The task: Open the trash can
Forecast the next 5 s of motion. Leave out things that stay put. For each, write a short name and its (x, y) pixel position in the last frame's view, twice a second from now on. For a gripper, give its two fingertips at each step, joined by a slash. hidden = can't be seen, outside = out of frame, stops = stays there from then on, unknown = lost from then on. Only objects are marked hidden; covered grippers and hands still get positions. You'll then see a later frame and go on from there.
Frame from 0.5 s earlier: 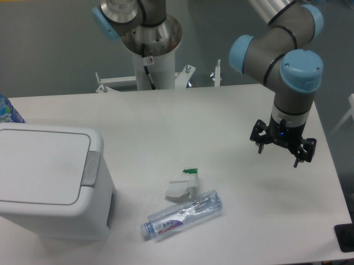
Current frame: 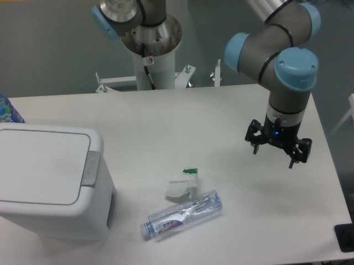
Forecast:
white trash can lid: (41, 167) (41, 167) (41, 167) (41, 167) (41, 167) (41, 167) (41, 167) (41, 166) (34, 161) (16, 153) (4, 148)
black two-finger gripper: (254, 154)/(290, 168) (222, 159)/(262, 170) (190, 164)/(233, 171) (151, 164)/(196, 173) (115, 165)/(162, 176) (96, 169)/(142, 181) (90, 174)/(134, 187) (90, 175)/(135, 187) (98, 177)/(143, 189) (116, 181)/(162, 191) (153, 184)/(198, 192)

